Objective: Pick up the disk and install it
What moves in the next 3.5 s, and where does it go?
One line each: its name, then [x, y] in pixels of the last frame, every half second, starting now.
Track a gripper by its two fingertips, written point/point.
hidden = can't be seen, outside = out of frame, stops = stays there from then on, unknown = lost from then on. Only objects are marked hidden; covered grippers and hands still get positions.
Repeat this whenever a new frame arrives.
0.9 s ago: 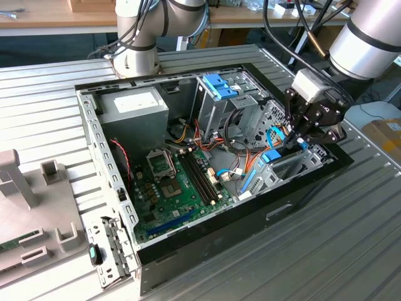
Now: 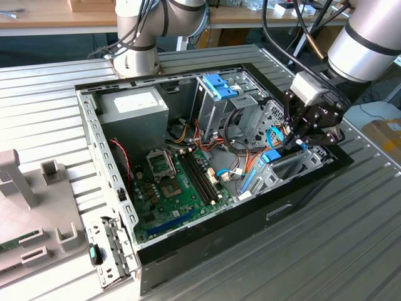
black robot gripper: [283, 145]/[287, 149] [283, 145]/[287, 149] [282, 146]/[286, 149] [282, 146]/[286, 150] [281, 143]/[288, 149] [283, 138]/[289, 145] [285, 134]/[292, 141] [287, 131]/[293, 139]

